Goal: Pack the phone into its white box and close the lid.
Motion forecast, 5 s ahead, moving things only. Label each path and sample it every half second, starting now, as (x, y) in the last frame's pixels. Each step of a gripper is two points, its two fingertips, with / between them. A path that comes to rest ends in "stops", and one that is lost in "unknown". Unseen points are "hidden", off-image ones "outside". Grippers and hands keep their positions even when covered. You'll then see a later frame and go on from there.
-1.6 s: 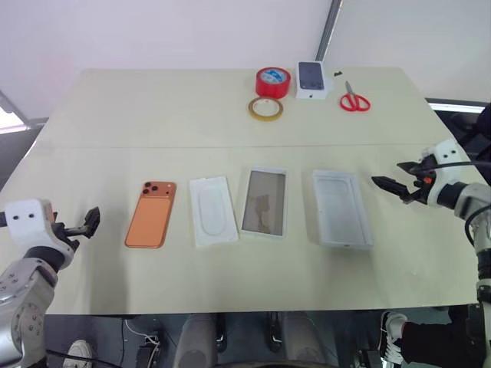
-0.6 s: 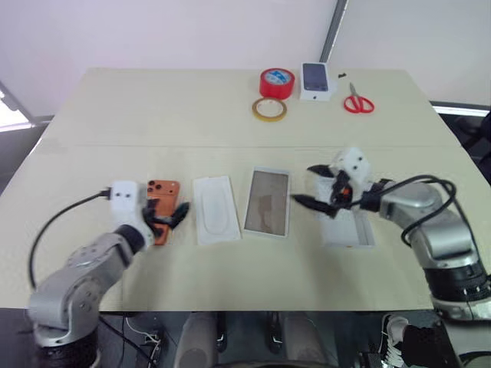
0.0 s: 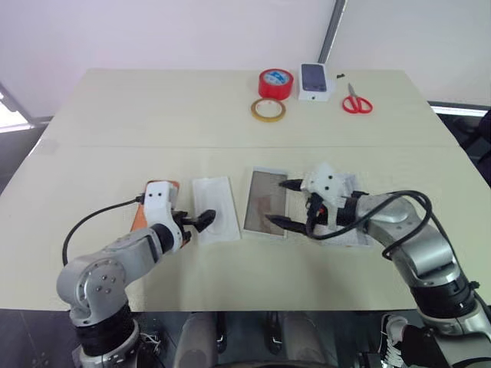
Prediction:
white insert tray: (216, 210) (206, 199) (197, 188) (191, 173) (206, 173) (230, 183) (241, 192) (235, 194) (237, 199) (236, 198) (237, 194)
white box base with brown interior: (267, 202) (265, 202) (264, 202) (242, 198) (242, 198) (242, 198) (242, 198) (234, 198) (236, 201) (235, 200) (237, 197)
left gripper: (215, 211)/(195, 223) (200, 201)/(190, 214) (185, 191)/(186, 205) (177, 176)/(181, 189) (193, 176)/(195, 189) (217, 184)/(219, 197) (229, 192)/(230, 204) (236, 180)/(217, 202) (208, 179)/(189, 193) (184, 224)/(160, 209) (182, 223)/(157, 209)
right gripper: (265, 215)/(278, 184) (259, 224)/(269, 203) (254, 233)/(260, 223) (238, 228)/(244, 218) (254, 209)/(262, 182) (265, 199)/(274, 175) (267, 197)/(277, 173) (265, 192)/(273, 172) (251, 177)/(253, 174) (233, 180)/(236, 176) (226, 179)/(228, 176)

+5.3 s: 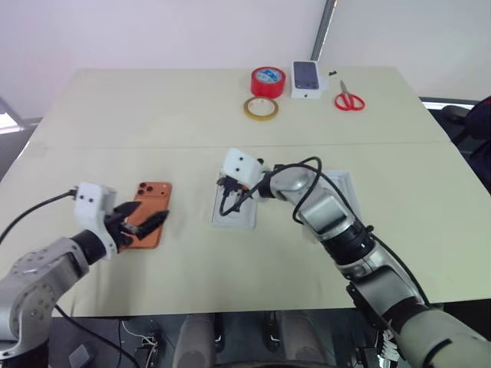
orange phone: (147, 215) (148, 214) (160, 212) (171, 210) (173, 209) (173, 205) (176, 181) (229, 184) (242, 187) (242, 192) (242, 192)
left gripper: (169, 211)/(141, 202) (138, 210)/(121, 224) (160, 211)/(141, 227) (182, 212)/(162, 230) (179, 210)/(168, 223) (172, 203)/(167, 213) (170, 179)/(167, 188) (224, 180)/(220, 188) (238, 180)/(234, 188) (241, 174)/(236, 180) (202, 177)/(198, 182)
right gripper: (217, 182)/(219, 179) (180, 212)/(182, 209) (182, 216)/(184, 212) (185, 219)/(187, 216) (185, 221)/(187, 217) (190, 214)/(191, 210) (213, 169)/(215, 166) (273, 194)/(274, 191) (287, 196)/(289, 193) (290, 194)/(291, 191) (287, 188)/(289, 185)

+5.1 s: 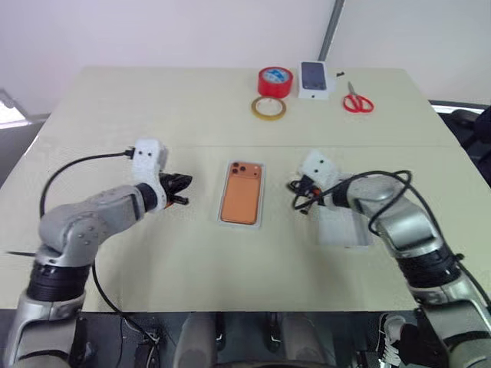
orange phone: (242, 192) (246, 194) (274, 205) (312, 220) (329, 227) stops
white insert tray: (242, 193) (246, 194) (274, 206) (312, 220) (329, 227) stops
white box base with brown interior: (242, 195) (246, 196) (274, 206) (312, 220) (330, 227) stops
white box lid with phone picture: (343, 209) (344, 209) (357, 212) (375, 217) (386, 219) (385, 217) (381, 215) (347, 141) (276, 212) (279, 218) (282, 224)
left gripper: (193, 178)/(189, 183) (221, 189)/(218, 193) (253, 202)/(250, 205) (289, 215)/(286, 218) (304, 221)/(302, 224) (279, 222)/(277, 225) (269, 229)/(266, 232) (236, 202)/(234, 205) (234, 199)/(232, 202) (227, 199)/(225, 202) (220, 200)/(218, 203)
right gripper: (286, 186)/(288, 183) (267, 191)/(269, 188) (291, 203)/(294, 199) (328, 216)/(330, 212) (355, 219)/(358, 214) (356, 220)/(363, 198) (357, 223)/(365, 218) (332, 150)/(337, 156) (269, 217)/(274, 222) (265, 226)/(275, 219) (261, 235)/(277, 215)

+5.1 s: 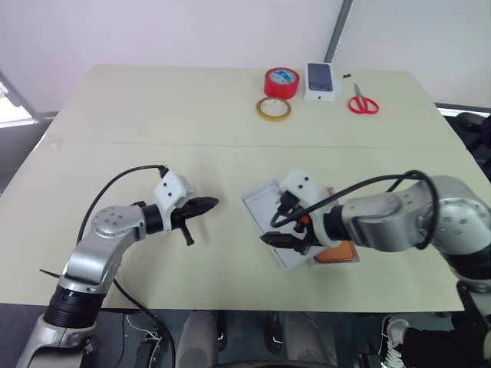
white box lid with phone picture: (283, 225) (280, 221) (265, 207) (259, 211) (278, 213) (293, 216) (292, 218) (305, 221) (319, 222) (331, 224) (330, 222)
left gripper: (219, 200)/(216, 203) (215, 195)/(212, 198) (208, 182)/(206, 186) (217, 192)/(215, 195) (253, 201)/(251, 204) (274, 207)/(272, 210) (251, 208)/(249, 211) (276, 220)/(274, 223) (292, 220)/(289, 223) (304, 220)/(302, 222) (303, 214)/(301, 216)
right gripper: (260, 237)/(277, 214) (250, 238)/(259, 214) (250, 213)/(256, 211) (252, 202)/(257, 206) (291, 202)/(294, 205) (321, 201)/(324, 202) (320, 200)/(323, 197) (322, 206)/(325, 203) (339, 210)/(341, 207) (352, 214)/(354, 211) (351, 215)/(354, 212)

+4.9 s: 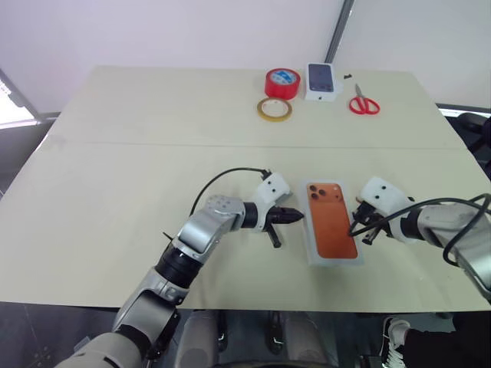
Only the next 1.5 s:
left gripper: (305, 215)/(302, 217) (298, 210)/(295, 212) (304, 204)/(301, 206) (313, 201)/(311, 203)
right gripper: (352, 215)/(354, 212) (348, 213)/(350, 210) (349, 234)/(352, 231) (348, 257)/(350, 254)

